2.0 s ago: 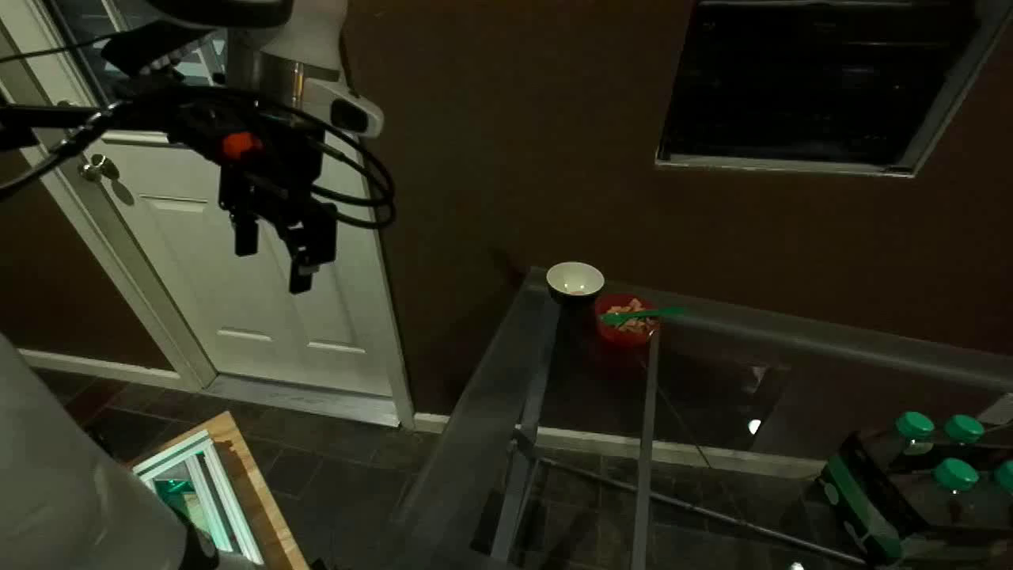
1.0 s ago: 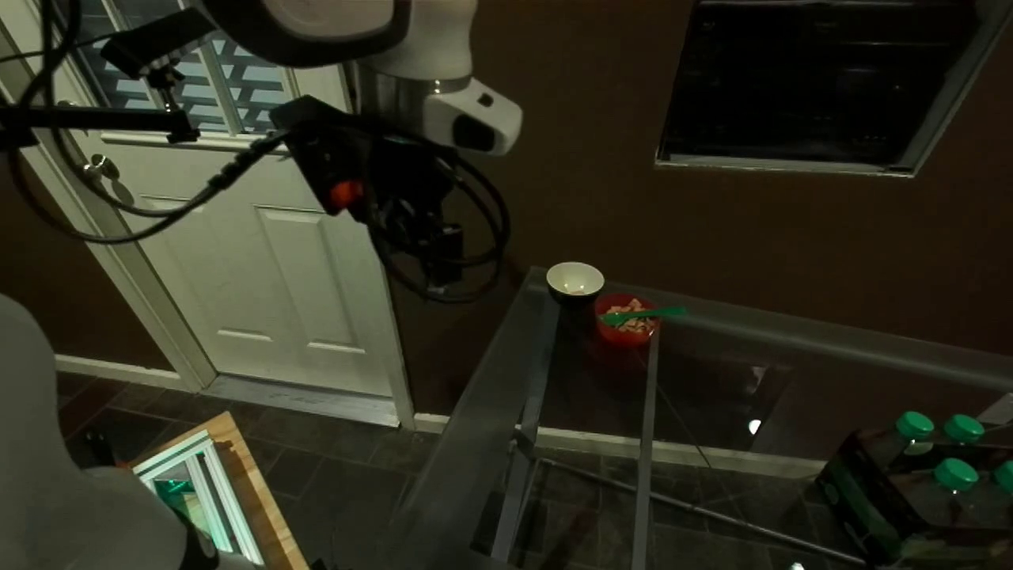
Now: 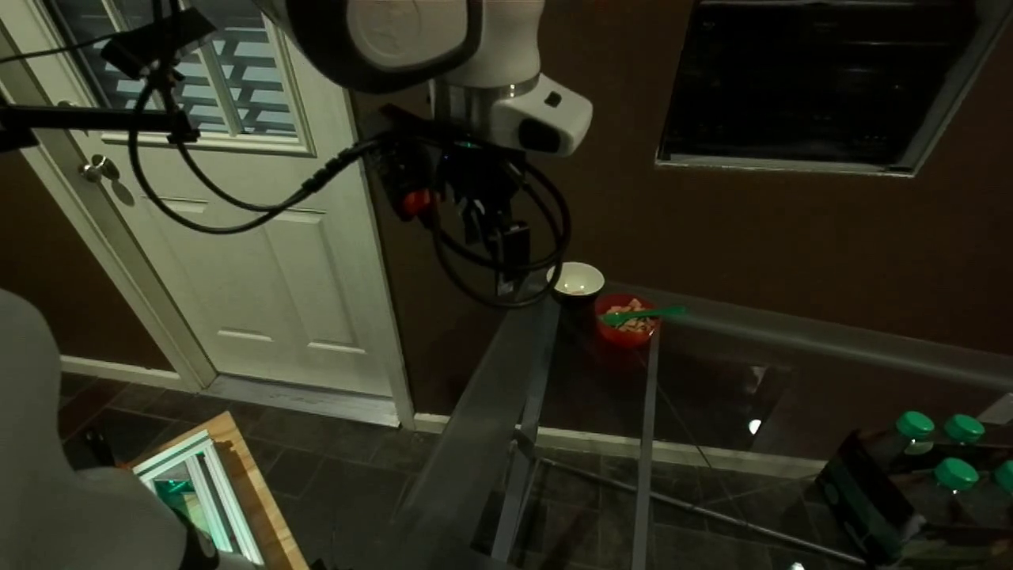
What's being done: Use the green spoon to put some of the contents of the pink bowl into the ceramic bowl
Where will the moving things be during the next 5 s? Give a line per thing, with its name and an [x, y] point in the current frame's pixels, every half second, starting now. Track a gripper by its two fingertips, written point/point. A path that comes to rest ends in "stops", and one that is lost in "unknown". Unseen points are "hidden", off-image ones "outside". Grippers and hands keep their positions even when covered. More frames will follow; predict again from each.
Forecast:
gripper: [505, 291]/[477, 245] [570, 309]/[550, 264] [628, 314]/[611, 272] [638, 307]/[625, 268] [643, 305]/[632, 266] [640, 316]/[630, 277] [646, 322]/[639, 287] [649, 318]/[644, 292] [642, 317]/[640, 299] stops

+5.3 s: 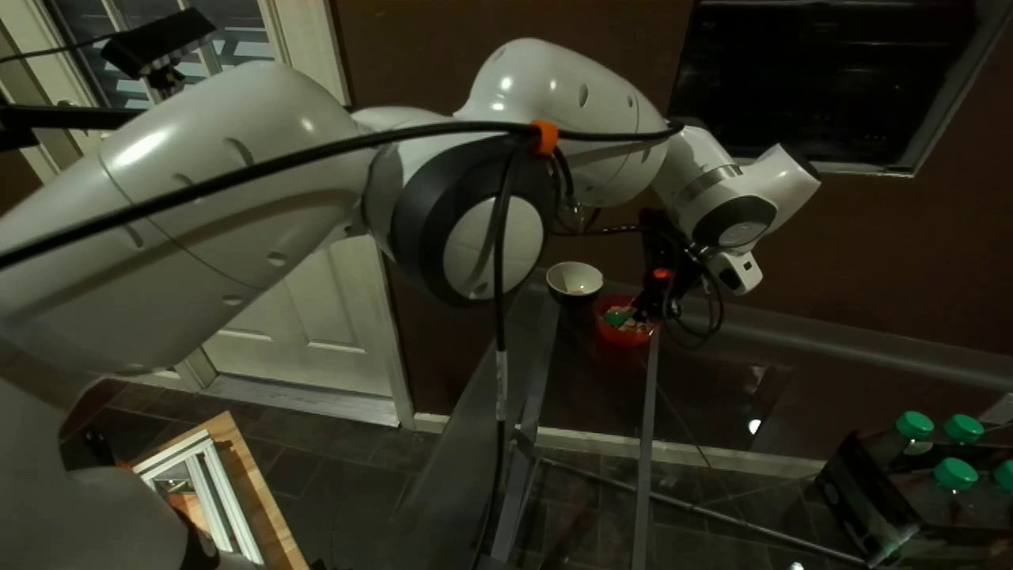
green spoon: [641, 315] [643, 314] [650, 307] [659, 298] [666, 290] [664, 287] [663, 286] [669, 289] stops
gripper: [637, 321]/[635, 309] [637, 319]/[637, 313] [639, 313]/[638, 307] [656, 300]/[654, 294] [672, 294]/[670, 289] [662, 292]/[660, 287] [662, 289]/[660, 285] [671, 295]/[669, 290] stops

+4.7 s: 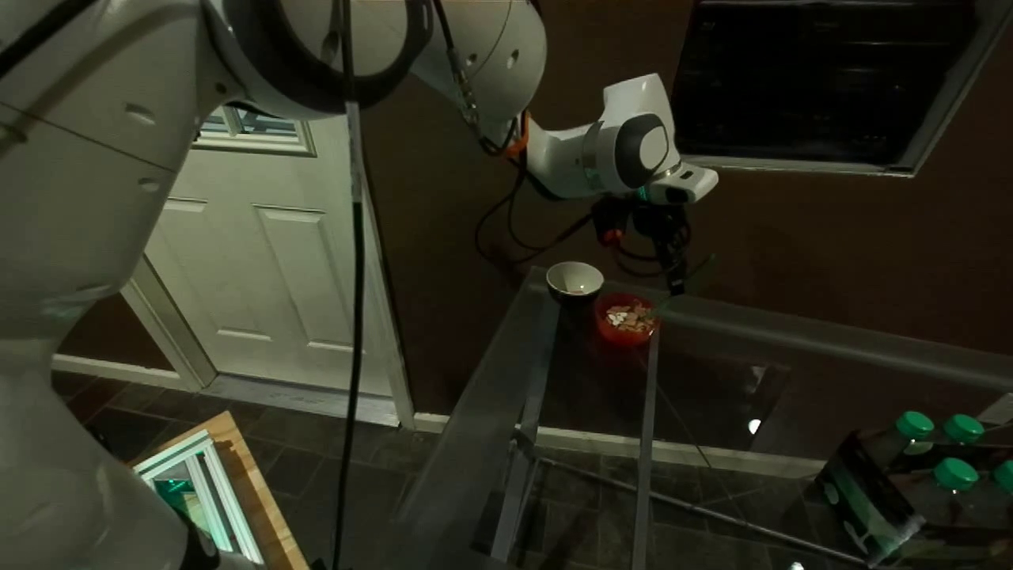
green spoon: [677, 285] [674, 286] [669, 284] [664, 283] [658, 282] [652, 282] [649, 283] stops
gripper: [678, 292]/[676, 288] [675, 293]/[673, 289] [673, 289]/[671, 286] [668, 288]/[667, 285] [662, 287]/[660, 284] [654, 286]/[652, 283] [650, 288]/[649, 285] stops

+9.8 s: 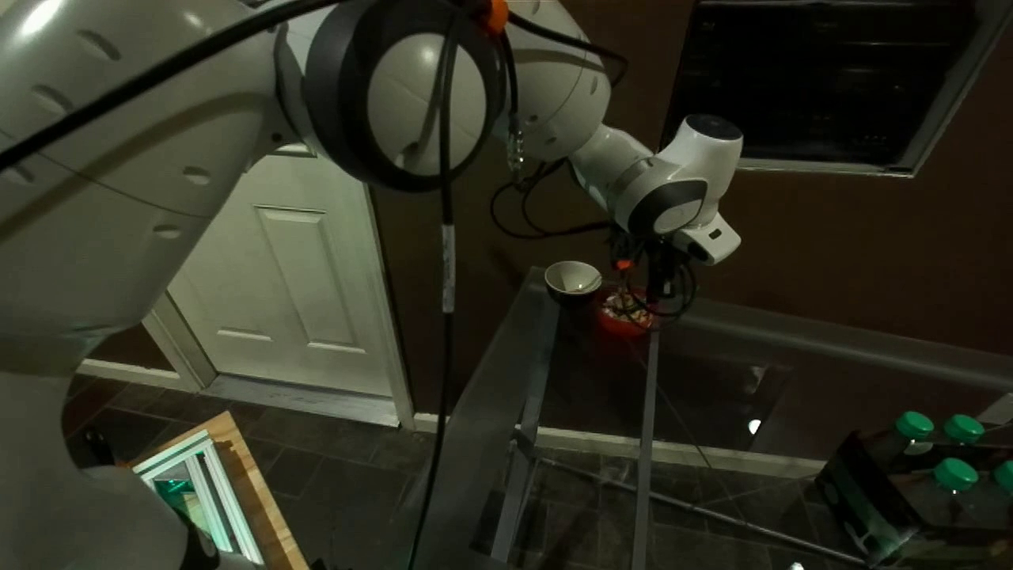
green spoon: [654, 299] [654, 299] [654, 299] [652, 288] [643, 272] [624, 264] [613, 259] [613, 256] [614, 253] [611, 248] [622, 239]
spoonful of cereal: [622, 302] [622, 298] [622, 295] [621, 287] [613, 276] [595, 270] [585, 268] [587, 272] [589, 277] [588, 282] [583, 288]
gripper: [651, 302]/[651, 296] [652, 304]/[652, 297] [655, 306]/[654, 300] [654, 296]/[653, 290] [644, 268]/[643, 262] [620, 263]/[619, 257] [611, 264]/[610, 258] [616, 269]/[615, 264] [613, 261]/[612, 257] [613, 250]/[611, 248] [619, 243]/[618, 240]

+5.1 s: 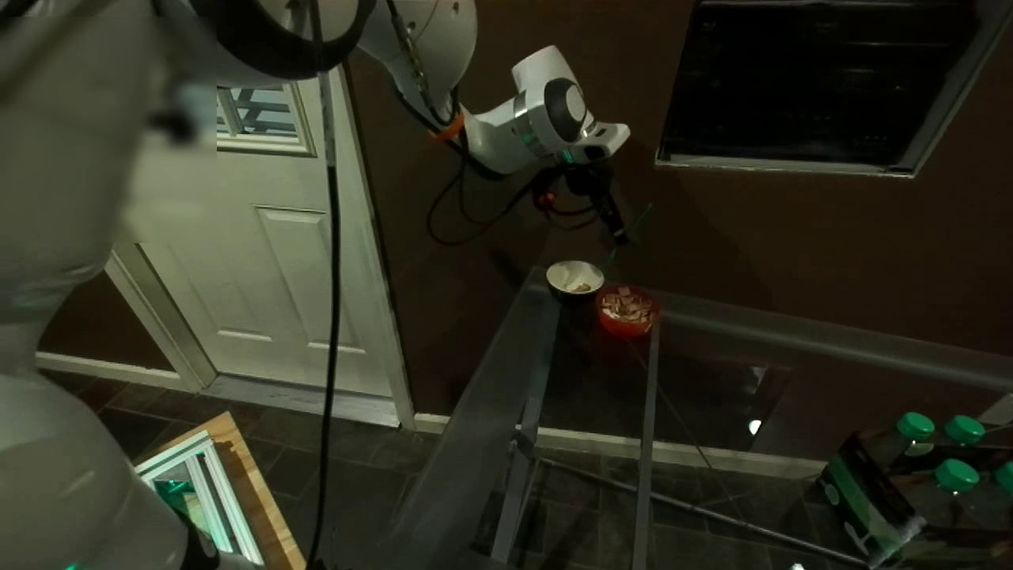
green spoon: [624, 238] [635, 248] [649, 274] [651, 288] [653, 297] [653, 301] [654, 306] [673, 310] [685, 311] stops
gripper: [623, 241]/[621, 238] [636, 247]/[634, 242] [648, 273]/[646, 267] [650, 288]/[648, 282] [654, 295]/[652, 289] [654, 302]/[653, 296] [652, 305]/[650, 299] [653, 302]/[647, 277] [649, 281]/[634, 249] [662, 287]/[658, 253] unknown

